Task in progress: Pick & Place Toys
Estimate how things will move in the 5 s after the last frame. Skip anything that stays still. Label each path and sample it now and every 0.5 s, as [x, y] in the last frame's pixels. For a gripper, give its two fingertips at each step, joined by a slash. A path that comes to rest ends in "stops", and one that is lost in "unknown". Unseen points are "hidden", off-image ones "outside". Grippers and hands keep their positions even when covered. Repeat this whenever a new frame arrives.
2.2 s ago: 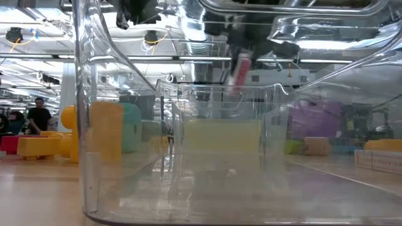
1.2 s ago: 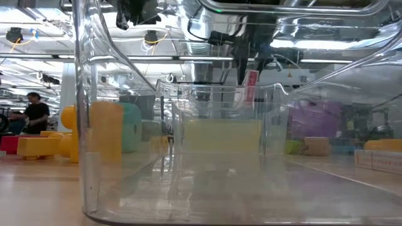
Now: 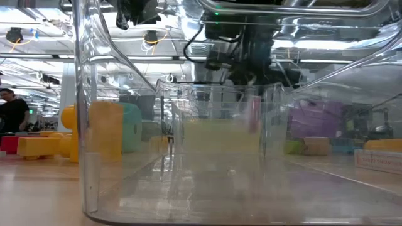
red and white playing card box: [249, 115] [252, 124] [254, 129] [255, 130] [250, 132] [244, 141] [241, 146] stops
robot's left gripper: [157, 22]/[162, 19] [157, 22]/[162, 19] [157, 21]/[162, 19] [157, 21]/[162, 19] [157, 21]/[162, 19] [157, 21]/[162, 19] [165, 21]/[168, 18] [176, 7]/[176, 3] outside [122, 23]/outside outside
robot's right gripper: [243, 112]/[249, 113] [246, 121]/[252, 122] [250, 124]/[256, 125] [246, 124]/[258, 125] [239, 114]/[256, 117] [239, 62]/[253, 68] [260, 12]/[271, 18] [282, 5]/[293, 7] outside outside outside

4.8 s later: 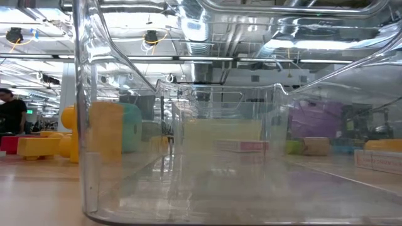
robot's left gripper: outside outside outside outside [25, 79]/outside outside outside outside outside outside outside

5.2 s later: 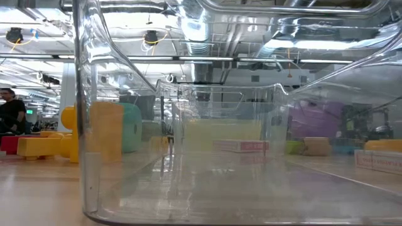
pale pink and orange card box: hidden hidden [96, 15] [191, 51] [206, 86] [208, 101] [206, 102] [206, 126] [205, 140] stops
robot's left gripper: outside outside [131, 31]/[103, 20] [196, 60]/[189, 48] [209, 99]/[209, 91] [201, 112]/[199, 104] [200, 114]/[197, 105] [204, 109]/[202, 100] [205, 109]/[202, 98] [198, 44]/[190, 28] [143, 2]/outside
robot's right gripper: outside outside outside/[286, 1] stops

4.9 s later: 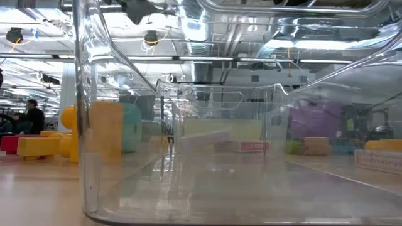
yellow toy block with round studs: [94, 132] [94, 132] [94, 132] [94, 132] [94, 132] [94, 132] [96, 132] [96, 125] [113, 77] [156, 35] [193, 67]
robot's left gripper: [153, 8]/outside outside [97, 1]/outside [114, 103]/[56, 97] [120, 114]/[66, 108] [122, 115]/[74, 108] [111, 114]/[89, 110] [110, 111]/[90, 107] [111, 52]/[93, 43] [166, 4]/[163, 1] [196, 62]/[196, 61]

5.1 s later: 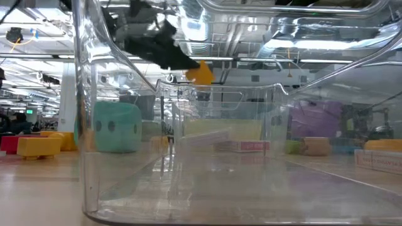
yellow toy block with round studs: [200, 73] [205, 92] [201, 105] [199, 113] [199, 113] hidden hidden hidden hidden hidden hidden
robot's left gripper: [199, 68]/[200, 67] [205, 87]/[205, 86] [198, 104]/[199, 103] [200, 109]/[200, 108] [200, 108]/[201, 106] [200, 93]/[200, 92] [172, 70]/[170, 66] [135, 77]/[128, 69] [85, 104]/[74, 90] [68, 128]/[67, 127] [71, 131]/[61, 126]

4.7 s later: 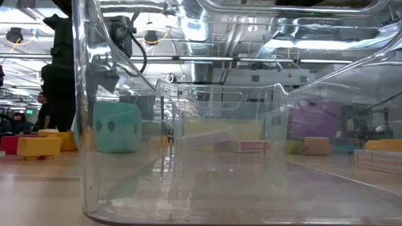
small yellow toy block: [61, 141] [61, 141] [61, 141] [61, 141] [61, 140] [60, 140] [80, 108] [106, 68] [167, 67] [193, 82] [205, 90]
robot's left gripper: [64, 134]/[58, 133] [77, 124]/[59, 117] [77, 129]/[45, 127] [72, 144]/[42, 151] [71, 145]/[50, 150] [70, 145]/[52, 149] [71, 130]/[56, 132] [122, 67]/[118, 61] [179, 61]/[183, 58] [201, 84]/[208, 79] [206, 93]/[213, 87]

